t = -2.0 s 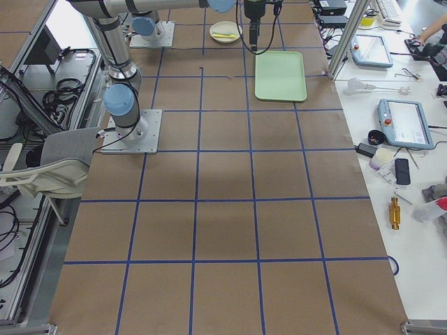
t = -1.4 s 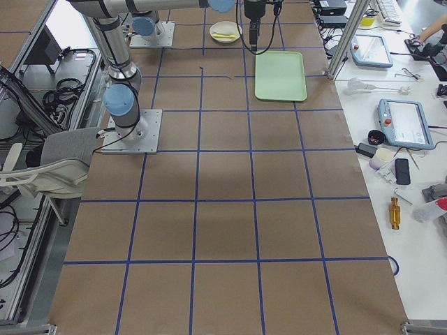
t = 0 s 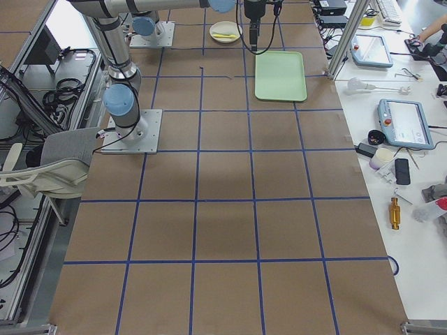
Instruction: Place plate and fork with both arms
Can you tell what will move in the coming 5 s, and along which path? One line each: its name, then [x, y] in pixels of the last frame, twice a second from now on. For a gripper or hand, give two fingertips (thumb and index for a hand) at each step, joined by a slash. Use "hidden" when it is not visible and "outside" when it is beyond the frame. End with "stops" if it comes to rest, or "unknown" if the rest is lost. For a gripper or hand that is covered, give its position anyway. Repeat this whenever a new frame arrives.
cream round plate: [226, 31] [226, 31] [226, 31] [226, 31] [226, 31] [226, 31] [226, 31] [226, 32] [226, 32] [239, 31] [252, 30]
yellow plastic fork: [224, 36] [224, 36] [224, 36] [224, 36] [224, 36] [224, 36] [224, 36] [224, 36] [224, 36] [237, 36] [251, 35]
pale green spoon: [223, 32] [223, 32] [223, 32] [223, 32] [223, 32] [223, 32] [223, 32] [223, 32] [223, 33] [236, 32] [249, 31]
robot's left gripper: outside outside outside outside outside [228, 7]/[229, 12] [226, 17]/[227, 20] [225, 22]/[226, 24] [225, 24]/[225, 24] [228, 19]/[228, 19] [239, 9]/[239, 9]

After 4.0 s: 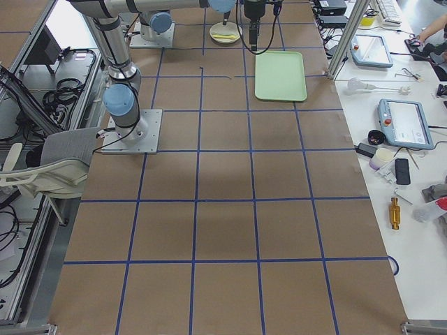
cream round plate: [226, 32] [239, 31] [253, 30] [266, 31] [272, 48] [278, 65] [279, 72] stops
yellow plastic fork: [224, 36] [238, 36] [252, 35] [265, 36] [270, 53] [276, 69] [277, 76] stops
pale green spoon: [223, 33] [236, 32] [250, 31] [263, 32] [268, 48] [274, 65] [275, 72] stops
robot's left gripper: [225, 24]/[225, 24] [228, 18]/[228, 19] [240, 9]/[240, 9] [261, 21]/[261, 21] [273, 46]/[273, 46] [275, 61]/[275, 61] [276, 62]/[276, 62] [273, 58]/[273, 59] [273, 37]/[276, 42] [265, 8]/[268, 15] outside
robot's right gripper: [257, 37]/[254, 51] [257, 37]/[254, 51] [257, 38]/[254, 51] [257, 37]/[254, 51] [257, 37]/[254, 51] [257, 38]/[255, 51] [257, 38]/[255, 52] [256, 40]/[253, 54] [256, 43]/[254, 57] [267, 56]/[266, 70] [275, 66]/[275, 78]

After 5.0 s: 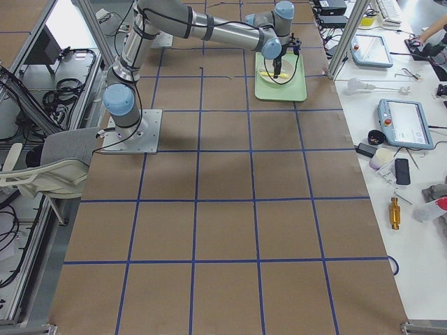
person's hand: [417, 43]/[411, 41] [416, 39]/[411, 35] [415, 35]/[410, 28] [414, 36]/[410, 30] [415, 39]/[410, 35] [415, 41]/[410, 37] [416, 42]/[411, 39] stops
robot's left gripper: outside outside outside outside outside/[237, 0] outside outside stops
robot's right gripper: [275, 66]/[276, 78] [276, 68]/[276, 79] [275, 72]/[275, 79] [273, 72]/[273, 79] [273, 73]/[272, 80] [273, 73]/[272, 80] [272, 73]/[272, 80] [272, 73]/[271, 80] [272, 75]/[271, 79] [271, 75]/[271, 78] [274, 72]/[274, 74]

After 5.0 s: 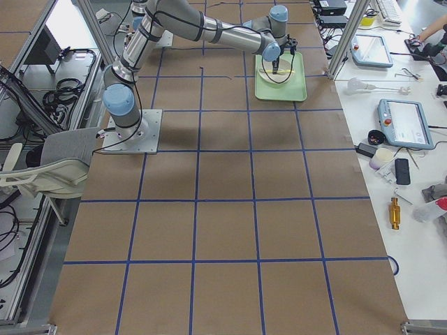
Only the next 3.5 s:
yellow plastic fork: [277, 72] [277, 81] [277, 90] stops
robot's right gripper: [275, 71]/[274, 74] [280, 81]/[280, 83] [274, 89]/[274, 91] [274, 85]/[274, 91] [271, 64]/[272, 76] [256, 44]/[256, 56] [246, 41]/[247, 54] [248, 43]/[249, 56]

